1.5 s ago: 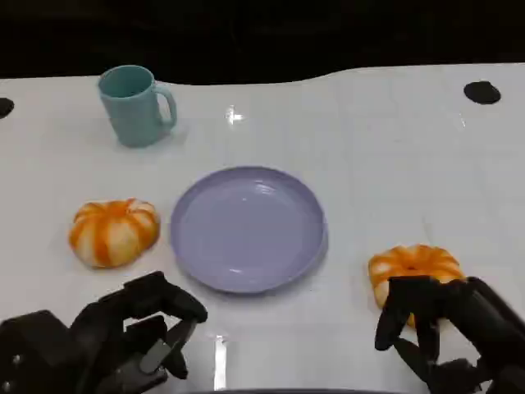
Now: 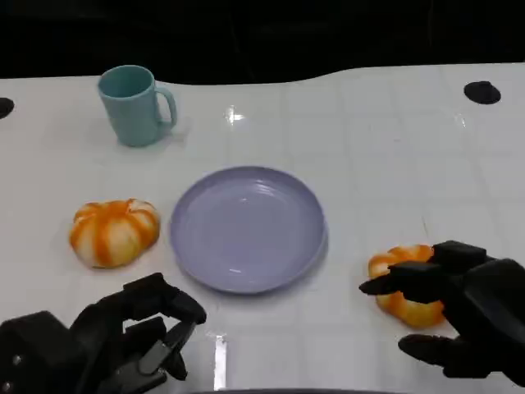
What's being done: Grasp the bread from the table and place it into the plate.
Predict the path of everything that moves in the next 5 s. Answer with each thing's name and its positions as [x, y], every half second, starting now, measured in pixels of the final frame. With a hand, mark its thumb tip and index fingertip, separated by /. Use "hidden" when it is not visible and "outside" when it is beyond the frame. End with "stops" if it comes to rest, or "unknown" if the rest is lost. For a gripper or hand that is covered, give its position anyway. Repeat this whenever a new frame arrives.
orange-striped bread bun: [416, 285] [416, 285] [416, 285] [403, 275] [389, 250] [373, 233] [327, 231] [281, 230] [252, 231] [252, 240] [252, 240]
left robot hand: [192, 323]/[203, 318] [193, 323]/[203, 318] [194, 321]/[205, 316] [197, 321]/[208, 316] [199, 320]/[210, 316] [200, 322]/[211, 318] [201, 326]/[212, 322] [203, 329]/[214, 325] [205, 333]/[216, 328] [207, 333]/[220, 328] [209, 331]/[221, 326]
right robot hand: [400, 344]/[361, 288] [423, 350]/[375, 253] [428, 340]/[387, 253] [408, 318]/[381, 252] [386, 284]/[369, 234] [373, 268]/[354, 224] [333, 262]/[306, 220] [293, 256]/[258, 216] [273, 255]/[231, 205] [273, 270]/[240, 201] [308, 289]/[279, 224]

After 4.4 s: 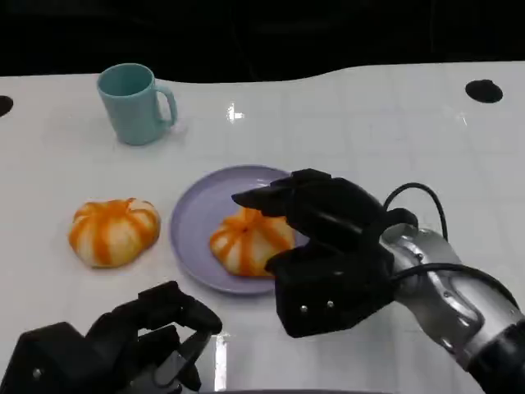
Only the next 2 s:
right robot hand: [266, 267]/[233, 198] [301, 285]/[271, 214] [337, 305]/[312, 263] [373, 325]/[353, 311] [395, 337]/[378, 340]

